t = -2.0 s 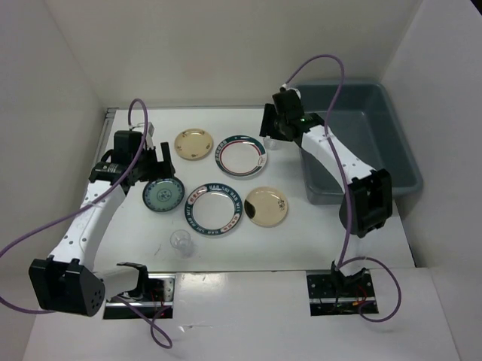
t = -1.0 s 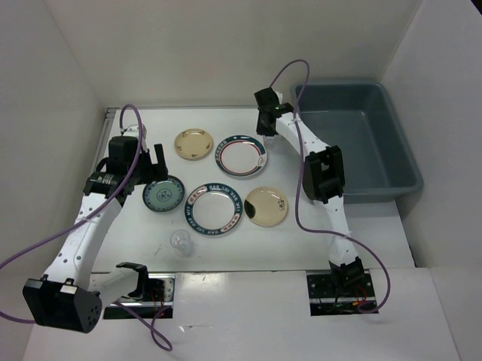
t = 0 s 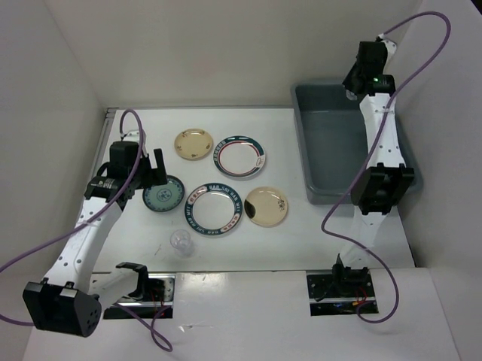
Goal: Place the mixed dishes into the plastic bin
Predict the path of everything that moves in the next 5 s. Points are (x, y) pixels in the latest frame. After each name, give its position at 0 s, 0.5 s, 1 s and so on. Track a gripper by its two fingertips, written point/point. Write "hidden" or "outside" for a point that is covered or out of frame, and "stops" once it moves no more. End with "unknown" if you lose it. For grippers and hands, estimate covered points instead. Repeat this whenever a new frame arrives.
clear plastic cup: (352, 92) (329, 126) (320, 116) hidden (319, 115) (319, 115) (319, 115) (319, 115) (319, 115) (319, 115) hidden
white plate with green and red rim: (240, 156) (240, 156) (240, 156) (240, 156) (240, 156) (240, 156) (240, 156) (240, 156) (241, 156) (245, 156) (221, 130)
robot's left gripper: (139, 178)/(165, 174) (139, 177)/(166, 174) (140, 179)/(166, 176) (141, 178)/(167, 174) (143, 183)/(161, 176) (161, 193)/(174, 181) (180, 164)/(188, 157) (203, 158)/(211, 151) (212, 163)/(218, 157) (226, 159)/(226, 159) (200, 139)/(200, 139)
robot's right gripper: (351, 86)/(351, 86) (329, 122)/(329, 122) (319, 105)/(325, 109) (301, 90)/(312, 95) (215, 162)/(227, 159) (231, 157)/(243, 155) (253, 147)/(264, 147) (262, 132)/(271, 133) (260, 134)/(271, 135) (262, 135)/(273, 136) (271, 120)/(288, 125)

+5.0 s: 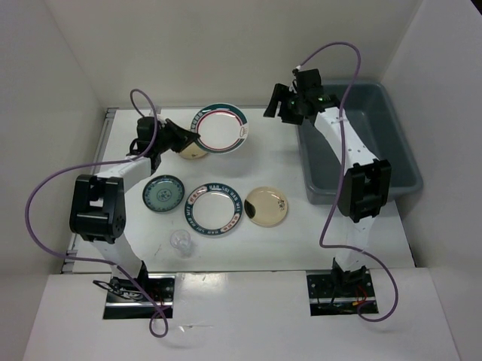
white plate with green and red rim: (219, 129) (227, 129) (234, 124) (268, 107) (350, 99) (348, 135) (349, 136) (345, 142) stops
robot's left gripper: (199, 135)/(199, 135) (205, 136)/(205, 136) (209, 137)/(209, 136) (183, 125)/(189, 109) (179, 144)/(187, 127) (178, 148)/(187, 132) (177, 154)/(186, 138) (176, 154)/(185, 138) (177, 166)/(189, 154) (180, 192)/(192, 185) (186, 208)/(197, 203)
robot's right gripper: (265, 116)/(282, 121) (253, 122)/(262, 125) (249, 129)/(249, 129) (288, 112)/(288, 112) (366, 110)/(366, 110) (359, 143)/(359, 143) (361, 146)/(363, 147) (356, 159)/(362, 163) (343, 136)/(355, 144) (301, 132)/(317, 138) (300, 139)/(316, 145)

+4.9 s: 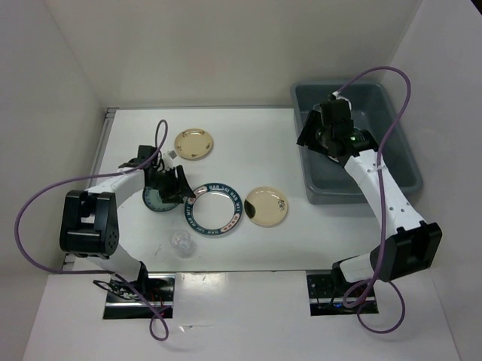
white plate with lettered green rim: (213, 209) (222, 209) (228, 208) (225, 190) (233, 168) (234, 152) (252, 125) (314, 129) (347, 134) (348, 138) (344, 140)
beige plate with dark patch: (266, 206) (272, 205) (278, 205) stops
robot's left gripper: (184, 201)/(195, 196) (194, 212)/(204, 209) (199, 212)/(202, 211) (202, 193)/(202, 193) (209, 172)/(209, 172) (209, 160)/(209, 160) (192, 147)/(207, 135) (164, 158)/(182, 147) (150, 171)/(170, 161) stops
robot's right gripper: (300, 140)/(316, 145) (295, 141)/(311, 146) (292, 142)/(308, 147) (275, 151)/(295, 155) (257, 159)/(272, 162) (257, 152)/(257, 152) (271, 129)/(271, 129) (367, 123)/(367, 123) (360, 140)/(360, 140) (364, 146)/(366, 149) (352, 158)/(359, 164)

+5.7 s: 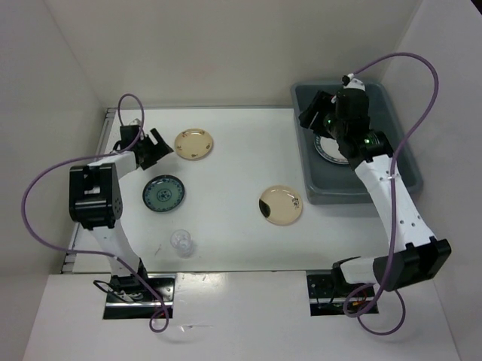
small beige floral plate: (194, 144) (197, 143) (205, 143) (233, 133) (228, 139) (226, 140) (232, 135) (279, 113) (345, 119) (342, 143) (338, 145)
robot's left gripper: (156, 161)/(171, 150) (173, 148)/(178, 144) (190, 145)/(190, 145) (218, 136)/(218, 136) (211, 141)/(211, 141) (209, 142)/(209, 142) (210, 140)/(210, 140) (156, 138)/(170, 123) (141, 182)/(161, 168) (137, 187)/(157, 174) (137, 188)/(158, 175)
robot's right gripper: (302, 116)/(319, 123) (291, 130)/(307, 136) (271, 139)/(290, 145) (248, 138)/(262, 142) (252, 131)/(265, 135) (248, 131)/(258, 134) (244, 137)/(244, 137) (293, 114)/(293, 114) (361, 131)/(361, 131) (357, 150)/(357, 150) (351, 146)/(360, 155)

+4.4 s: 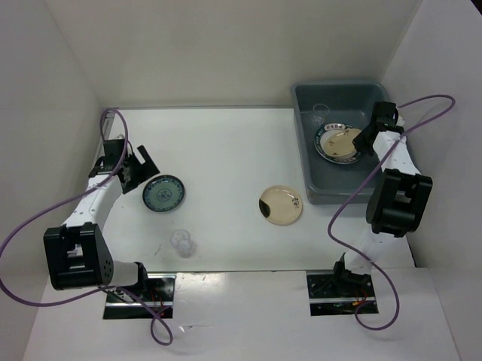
small blue patterned plate: (163, 193) (163, 193) (163, 193) (163, 193) (168, 191) (188, 184) (190, 184) (190, 184) (192, 179) (258, 99) (331, 118)
robot's left gripper: (137, 185)/(157, 172) (137, 188)/(158, 175) (130, 192)/(146, 182) (133, 205)/(133, 205) (145, 199)/(145, 199) (168, 187)/(168, 187) (169, 187)/(169, 187) (168, 192)/(168, 192) (148, 196)/(166, 181) (139, 176)/(159, 162) (140, 176)/(160, 162)
robot's right gripper: (358, 149)/(358, 149) (352, 148)/(359, 155) (325, 130)/(329, 132) (256, 151)/(264, 153) (245, 148)/(256, 151) (219, 165)/(229, 167) (209, 181)/(217, 182) (207, 183)/(211, 184) (209, 181)/(209, 181) (285, 99)/(285, 99) (369, 136)/(369, 136)

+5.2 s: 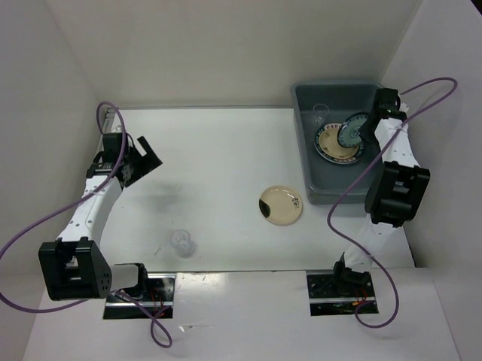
small blue patterned plate: (355, 129) (341, 142) stops
beige plate with dark patch: (281, 205) (281, 205) (281, 205) (281, 205) (281, 205) (284, 207) (252, 150) (250, 144) (252, 145) (253, 144) (299, 108)
robot's left gripper: (140, 176)/(160, 162) (147, 181)/(166, 168) (206, 178)/(224, 174) (250, 189)/(263, 189) (258, 195)/(265, 195) (266, 197)/(266, 197) (235, 148)/(235, 148) (227, 139)/(227, 139) (229, 139)/(229, 139) (228, 141)/(231, 140) (194, 130)/(213, 121)
robot's right gripper: (366, 140)/(366, 140) (348, 148)/(355, 153) (328, 127)/(340, 135) (324, 131)/(337, 139) (325, 132)/(338, 140) (322, 133)/(335, 141) (305, 141)/(322, 149) (278, 139)/(291, 145) (273, 142)/(276, 143) (268, 140)/(268, 140) (326, 108)/(326, 108)

